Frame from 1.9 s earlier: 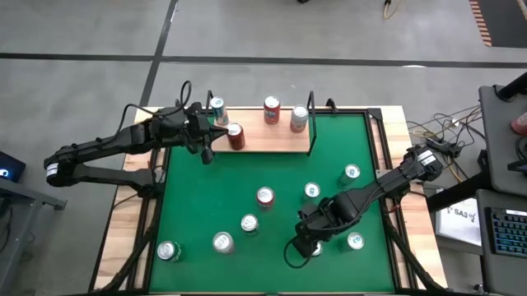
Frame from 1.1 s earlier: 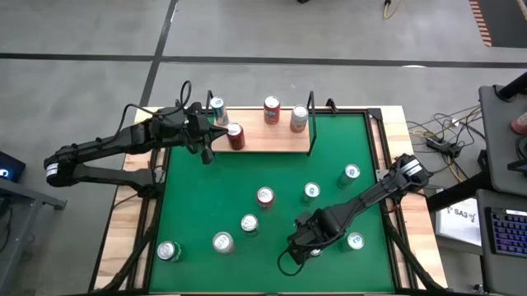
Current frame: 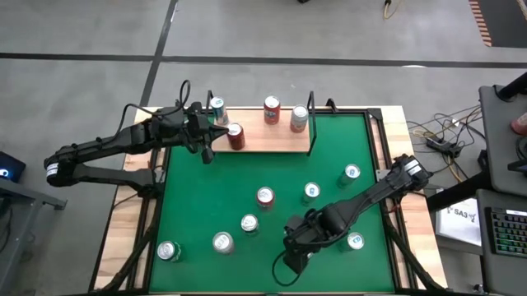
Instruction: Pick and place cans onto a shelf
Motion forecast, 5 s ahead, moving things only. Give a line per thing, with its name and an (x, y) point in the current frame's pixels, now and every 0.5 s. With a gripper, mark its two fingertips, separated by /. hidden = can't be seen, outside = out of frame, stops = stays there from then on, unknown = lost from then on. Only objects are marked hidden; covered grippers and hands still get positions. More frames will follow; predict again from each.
green soda can: (301, 245) (268, 199) (271, 136) (278, 136) stops
robot's right gripper: (295, 259)/(305, 246) (275, 206)/(283, 190) (275, 143)/(284, 131) (279, 141)/(288, 129) (278, 146)/(286, 134) (278, 144)/(286, 133) (278, 143)/(286, 132) (277, 144)/(285, 133) (273, 144)/(283, 131) (270, 138)/(280, 125) (264, 135)/(271, 121)

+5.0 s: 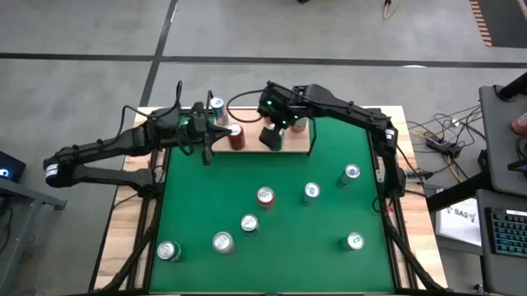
green soda can: (275, 137) (275, 137) (275, 137) (275, 137) (275, 137) (274, 136) (273, 136) (268, 135) stops
robot's left gripper: (231, 131)/(231, 131) (220, 133)/(220, 133) stops
robot's right gripper: (264, 135)/(271, 121) (267, 139)/(270, 129) (285, 134)/(285, 134) (284, 132)/(284, 132) (281, 127)/(281, 127) (285, 125)/(285, 125) (284, 132)/(284, 132) (276, 129)/(276, 129) (272, 120)/(272, 120) (256, 122)/(256, 122) (256, 123)/(256, 123)

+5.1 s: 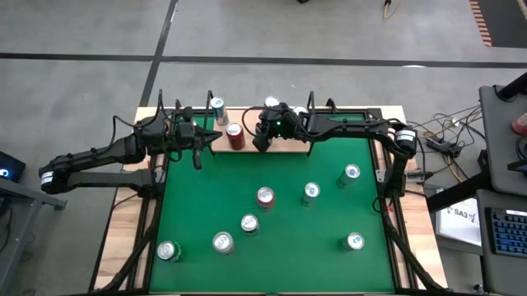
green soda can: (264, 135) (264, 135) (264, 135) (264, 135) (264, 135) (264, 135) (262, 133) (259, 129) (258, 127) (257, 126) (257, 123)
robot's right gripper: (256, 125)/(256, 125) (255, 128)/(255, 128) (256, 130)/(256, 130) (259, 130)/(259, 130) (274, 134)/(274, 134) (273, 139)/(274, 139) (269, 136)/(269, 136) (265, 129)/(265, 129) (263, 129)/(263, 129) (258, 129)/(258, 129) (258, 124)/(258, 124)

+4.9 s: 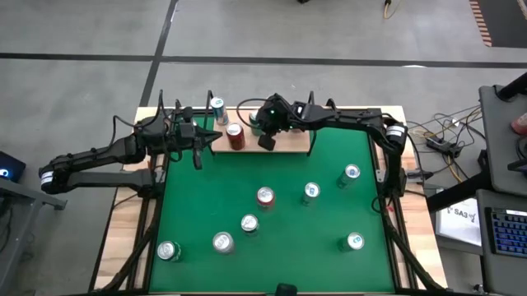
robot's right gripper: (259, 125)/(259, 125) (257, 120)/(257, 120) (260, 121)/(260, 121) (258, 117)/(258, 117) (258, 114)/(258, 114) (257, 116)/(257, 116) (255, 116)/(255, 116) (256, 114)/(256, 113) (255, 115)/(255, 115) (253, 112)/(253, 112) (249, 109)/(249, 109)

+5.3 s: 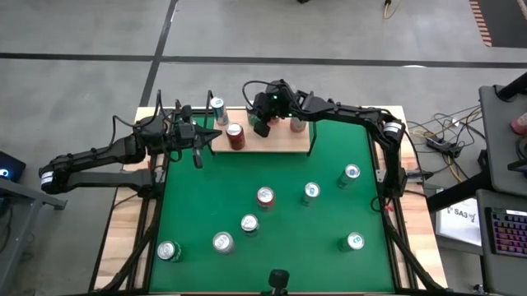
robot's left gripper: (222, 131)/(222, 131) (222, 131)/(222, 131) (222, 132)/(222, 132) (222, 132)/(222, 132) (222, 132)/(222, 132) (226, 151)/(226, 151) (230, 184)/(230, 184) (227, 212)/(227, 212) (215, 236)/(215, 236) (218, 241)/(218, 241) (222, 236)/(218, 249)
robot's right gripper: (250, 111)/(250, 111) (252, 114)/(252, 114) (251, 117)/(251, 117) (250, 113)/(250, 113) (250, 113)/(250, 113) (254, 132)/(254, 132) (262, 167)/(262, 167) (277, 189)/(277, 189) (279, 193)/(279, 193) stops

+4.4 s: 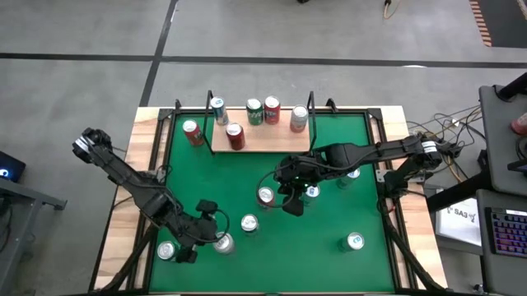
silver and red soda can: (223, 243) (223, 243) (223, 243) (223, 243) (223, 243) (223, 244) (222, 245) (224, 239) (230, 226) (232, 223) (236, 218)
robot's left gripper: (217, 241)/(217, 241) (220, 239)/(217, 247) (224, 232)/(217, 253) (224, 229)/(218, 251) (226, 231)/(220, 252) (227, 236)/(222, 252) (226, 239)/(217, 255) (225, 231)/(213, 247) (230, 220)/(220, 236) (232, 217)/(222, 233) (238, 210)/(229, 226)
robot's right gripper: (279, 193)/(279, 193) (279, 193)/(279, 193) (280, 197)/(280, 197) (281, 200)/(281, 200) (281, 201)/(281, 201) (280, 201)/(280, 201) (270, 205)/(270, 205) (257, 207)/(257, 207) (256, 221)/(253, 208) (247, 229)/(241, 206) (241, 229)/(234, 206)

